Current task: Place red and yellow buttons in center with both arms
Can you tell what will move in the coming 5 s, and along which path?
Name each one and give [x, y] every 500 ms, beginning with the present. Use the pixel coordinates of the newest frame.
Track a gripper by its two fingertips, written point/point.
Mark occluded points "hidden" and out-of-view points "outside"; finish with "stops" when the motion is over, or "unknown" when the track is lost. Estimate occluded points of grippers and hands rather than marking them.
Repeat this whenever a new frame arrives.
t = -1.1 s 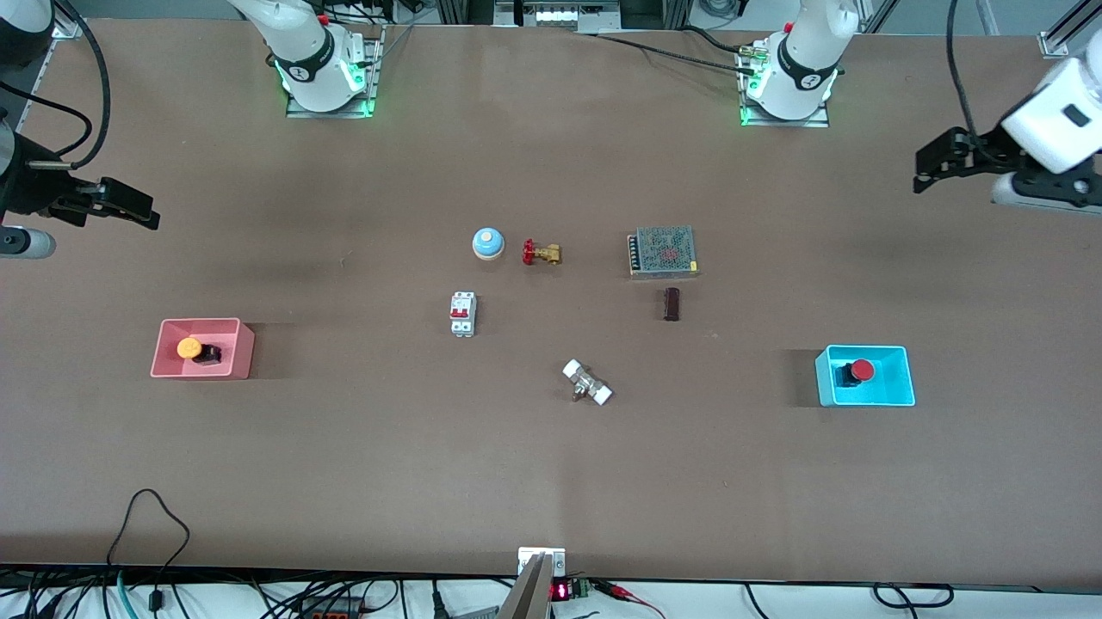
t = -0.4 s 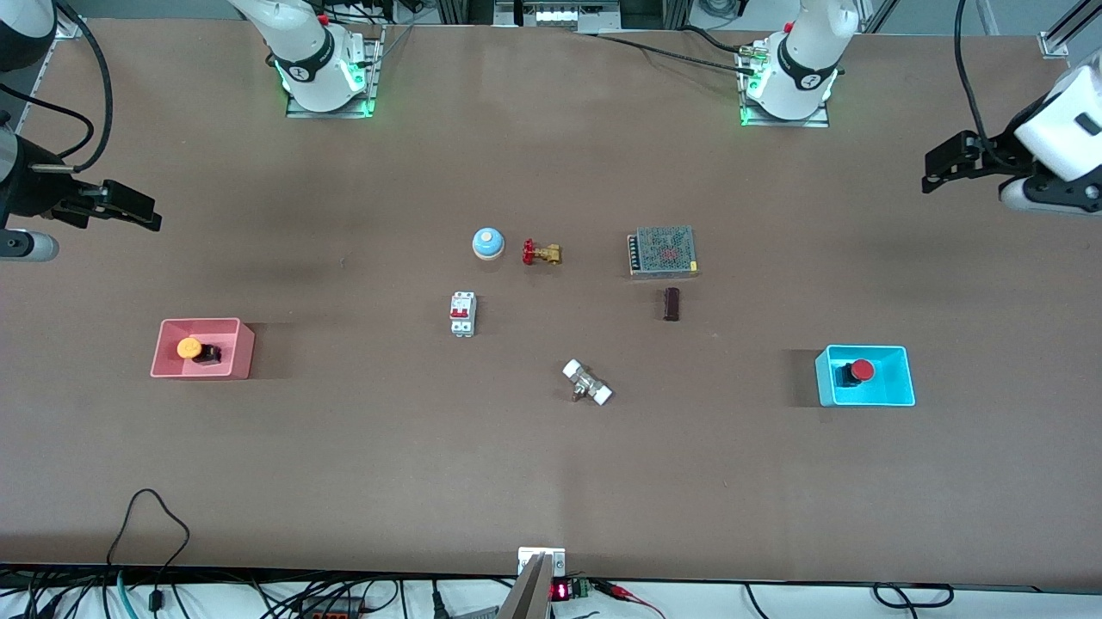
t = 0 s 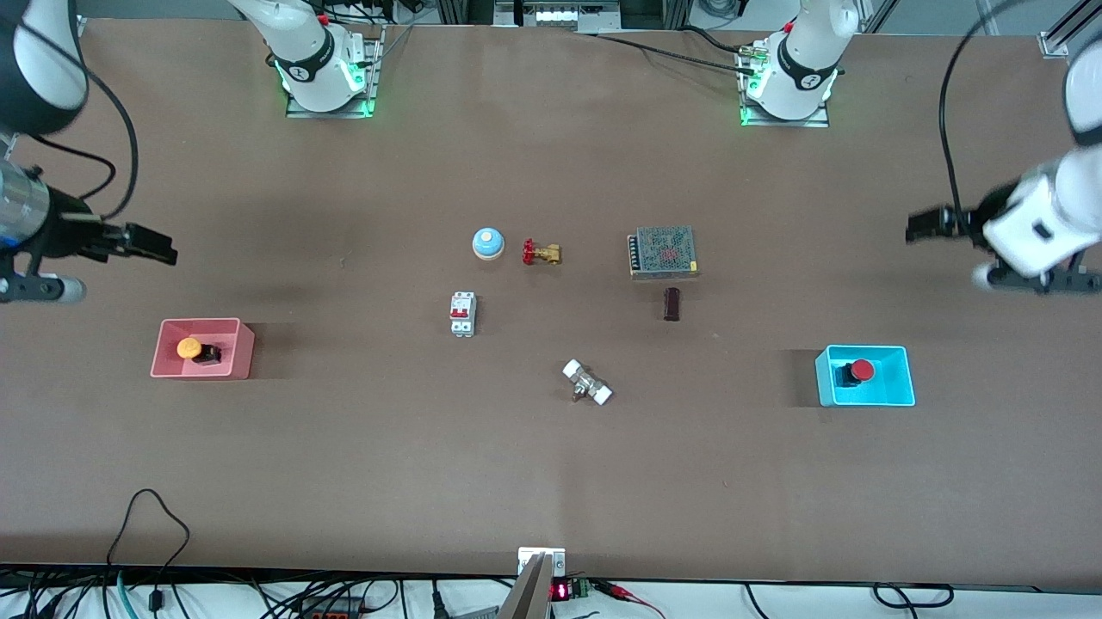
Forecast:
yellow push button: [198, 351] [198, 351] [198, 351] [198, 351] [198, 351] [198, 350] [199, 349] [198, 346] [200, 324] [281, 311] [350, 301]
red push button: [857, 371] [857, 371] [857, 371] [857, 371] [857, 371] [844, 362] [821, 345] [791, 330] [703, 334] hidden hidden
robot's left gripper: [908, 237]/[970, 241] [882, 339]/[938, 343] [862, 371]/[912, 375] [851, 381]/[897, 384] [839, 376]/[881, 377] [848, 376]/[865, 377] [872, 360]/[890, 362] [779, 332]/[798, 332] [683, 347]/[700, 345] [642, 351]/[658, 349] [638, 356]/[675, 353]
robot's right gripper: [110, 257]/[171, 259] [104, 317]/[163, 318] [125, 359]/[179, 358] [160, 360]/[209, 358] [173, 359]/[220, 357] [180, 356]/[224, 354] [195, 354]/[213, 353] [194, 354]/[212, 353] [159, 319]/[179, 317] [280, 312]/[299, 312] [343, 311]/[360, 310]

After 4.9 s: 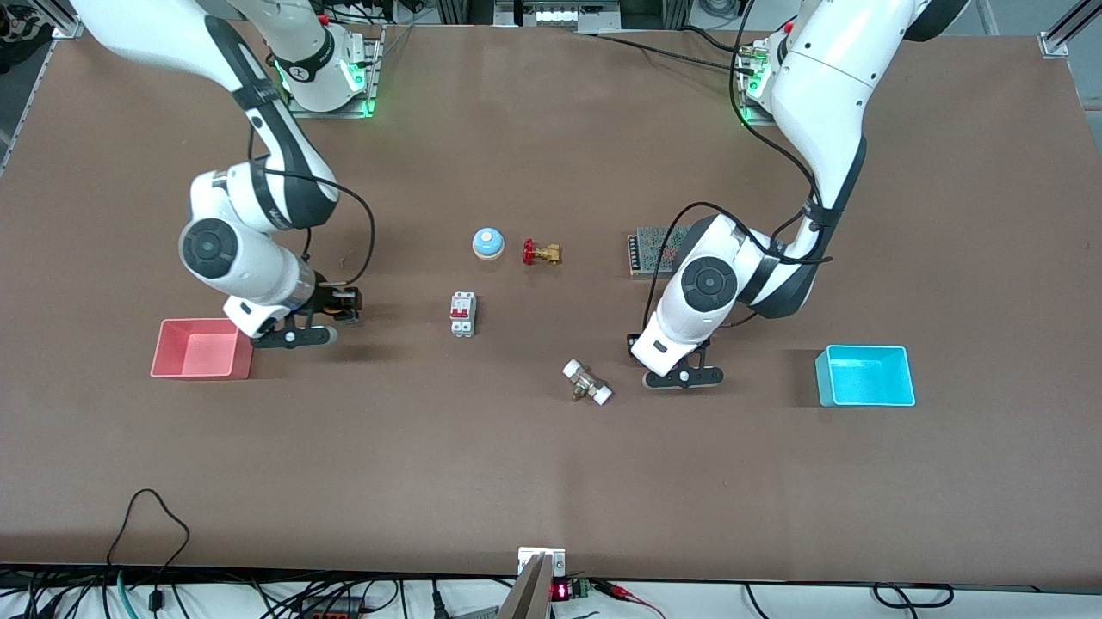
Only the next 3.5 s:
robot's left gripper: [641, 356]/[671, 354] [632, 352]/[677, 350] [634, 349]/[680, 348] [631, 347]/[676, 346] [641, 349]/[691, 346] [731, 347]/[789, 348] [840, 309]/[903, 315] [903, 252]/[971, 255]
robot's right gripper: [334, 312]/[352, 310] [352, 311]/[369, 309] [353, 314]/[373, 312] [344, 316]/[379, 313] [317, 332]/[363, 329] [139, 282]/[197, 289] [69, 211]/[135, 222] [80, 217]/[144, 227]

